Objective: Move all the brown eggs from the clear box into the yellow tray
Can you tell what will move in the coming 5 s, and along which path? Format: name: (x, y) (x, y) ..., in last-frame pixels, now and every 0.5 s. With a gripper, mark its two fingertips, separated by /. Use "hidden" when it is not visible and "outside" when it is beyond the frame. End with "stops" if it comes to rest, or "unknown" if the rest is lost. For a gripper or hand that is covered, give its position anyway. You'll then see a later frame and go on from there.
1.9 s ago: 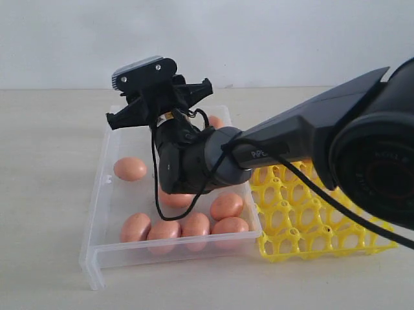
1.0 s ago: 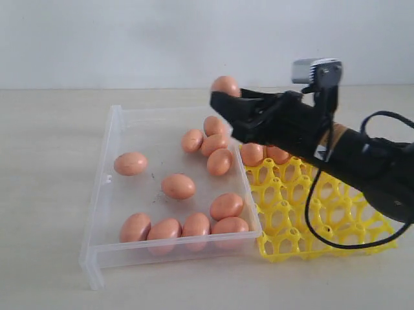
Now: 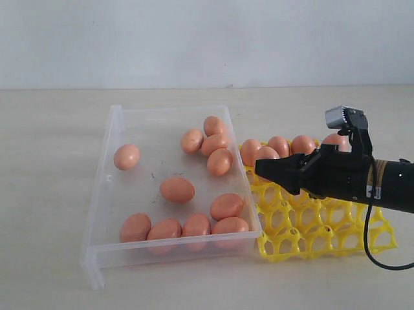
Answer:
brown egg: (267, 160) (259, 160) (261, 162) (257, 162) (257, 167) (260, 167) (269, 166) (274, 165) (273, 164) stops
brown egg: (127, 157) (137, 152) (139, 138) (135, 135) (154, 135) (176, 132) stops
yellow egg tray: (318, 200) (320, 200) (320, 200) (322, 197) (323, 195) (325, 192) (329, 191) stops
robot's right gripper: (257, 166)/(272, 164) (251, 164)/(264, 162) (252, 167)/(266, 164) (250, 166)/(264, 159) (251, 177)/(264, 168) (251, 178)/(268, 167) (261, 168)/(281, 156) (273, 161)/(283, 157) (285, 166)/(285, 166) (272, 172)/(272, 172) (215, 97)/(215, 97)

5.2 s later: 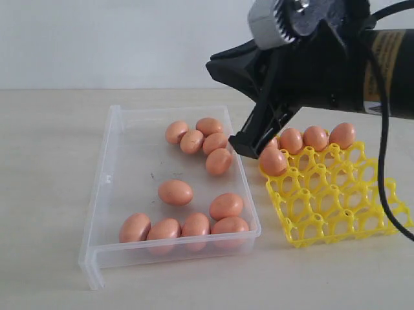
brown egg: (175, 192) (175, 192) (175, 192) (175, 192) (175, 192) (175, 192) (175, 192) (175, 192) (175, 192) (176, 191) (166, 159)
robot's right gripper: (211, 65)/(211, 65) outside outside (202, 138)/(220, 128) (216, 177)/(236, 158) (188, 183)/(200, 160) (152, 178)/(165, 153) (160, 192)/(176, 158) (166, 209)/(181, 175) (170, 203)/(179, 183) (153, 160)/(171, 146)

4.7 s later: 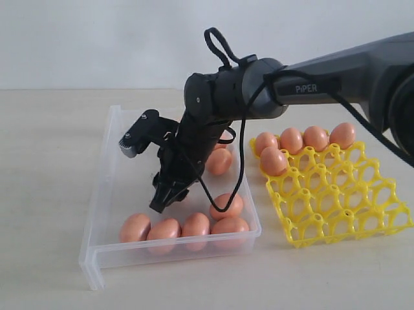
brown egg: (175, 190) (160, 138) (154, 102) (304, 112) (306, 131) (308, 148) (308, 152) (302, 155) stops
robot's right gripper: (162, 200)/(173, 181) (175, 128)/(195, 118) (137, 107)/(160, 97) (285, 112)/(311, 118) (305, 142)/(328, 142) (292, 149)/(310, 146) (292, 152)/(310, 149) (289, 153)/(311, 149) (293, 134)/(316, 129) (300, 159)/(300, 159) (309, 172)/(309, 172)

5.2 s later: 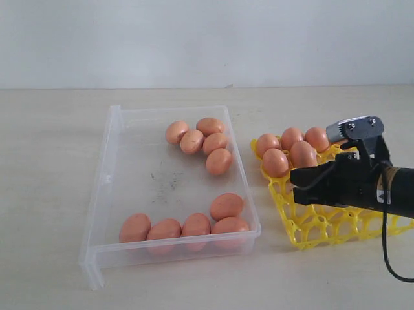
brown egg: (192, 141) (192, 141) (192, 141) (192, 141) (192, 141) (190, 143) (190, 144) (168, 132) (156, 85) (211, 114) (332, 141)
brown egg: (177, 132) (177, 132) (177, 132) (177, 132) (177, 132) (175, 132) (174, 131) (142, 134) (144, 132) (145, 132) (152, 130)
robot's right gripper: (294, 175)/(294, 175) (168, 174)/(185, 161) (226, 92)/(226, 92) (213, 159)/(213, 159) (168, 122)/(193, 123) (179, 131)/(202, 136) (181, 139)/(201, 142) (154, 128)/(173, 124) (143, 88)/(165, 87) (187, 103)/(210, 97) (317, 140)/(343, 141)

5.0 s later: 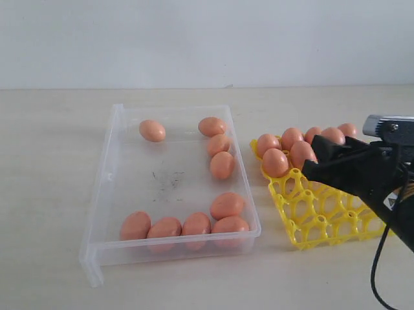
brown egg: (332, 141) (328, 145) (334, 144) (332, 154) (329, 156) stops
brown egg: (152, 130) (151, 130) (161, 138) (179, 144) (189, 147) (197, 149) stops
robot's right gripper: (317, 140)/(343, 141) (314, 143)/(337, 145) (319, 142)/(342, 144) (320, 150)/(343, 152) (312, 150)/(346, 153) (343, 137)/(345, 137) (295, 119)/(296, 118) outside outside (191, 116)/(192, 116) (177, 104)/(177, 104)

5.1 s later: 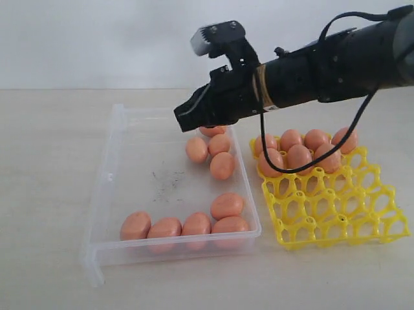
brown egg: (197, 149) (197, 149) (197, 149) (196, 149) (193, 148) (157, 146) hidden hidden (287, 77) (372, 130) (360, 149)
brown egg: (226, 206) (226, 206) (226, 206) (226, 206) (226, 206) (222, 199) (218, 194) (215, 189) stops
robot's right gripper: (177, 112)/(178, 112) (222, 69)/(222, 69) (183, 134)/(209, 123) (178, 148)/(200, 138) (180, 149)/(197, 139) (148, 136)/(161, 122) (111, 104)/(130, 93) (144, 45)/(169, 36) (293, 78)/(322, 79) (360, 124)/(383, 129) (343, 141)/(364, 140)

